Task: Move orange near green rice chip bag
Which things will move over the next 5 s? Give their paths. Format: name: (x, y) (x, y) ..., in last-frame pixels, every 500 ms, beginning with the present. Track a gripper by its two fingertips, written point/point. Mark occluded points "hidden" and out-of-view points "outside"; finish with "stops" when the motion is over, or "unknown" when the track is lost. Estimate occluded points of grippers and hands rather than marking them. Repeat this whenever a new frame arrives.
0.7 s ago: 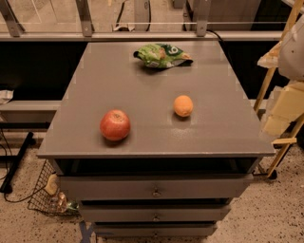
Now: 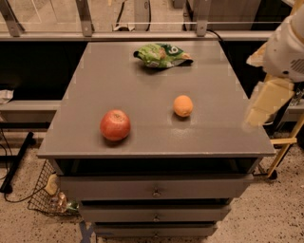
orange: (183, 106) (183, 106) (183, 106) (183, 106) (183, 106) (183, 106) (186, 98) (190, 85) (194, 73) (193, 70) (188, 59)
robot gripper: (247, 128)/(247, 113) (217, 121)/(218, 105) (187, 113)/(189, 97) (185, 119)/(187, 101) (182, 123)/(184, 104) (179, 117)/(182, 102) (182, 108)/(185, 93) (187, 96)/(188, 81) (190, 84)/(191, 68) (189, 81)/(190, 65) (182, 68)/(184, 55)

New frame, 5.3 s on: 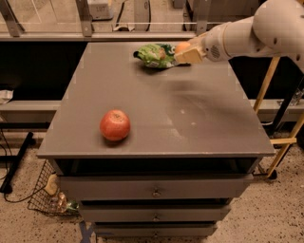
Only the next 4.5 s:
orange: (183, 51) (176, 49) (173, 53) (172, 57) (173, 60) (174, 61) (178, 64) (181, 67) (179, 67) (175, 65)
robot gripper: (177, 58)/(180, 46) (169, 55)/(172, 45) (166, 59)/(169, 48) (166, 62)/(169, 52) (166, 64)/(169, 54) (164, 66)/(168, 54) (160, 68)/(166, 52) (157, 70)/(165, 50) (155, 71)/(164, 48) (159, 70)/(168, 47)

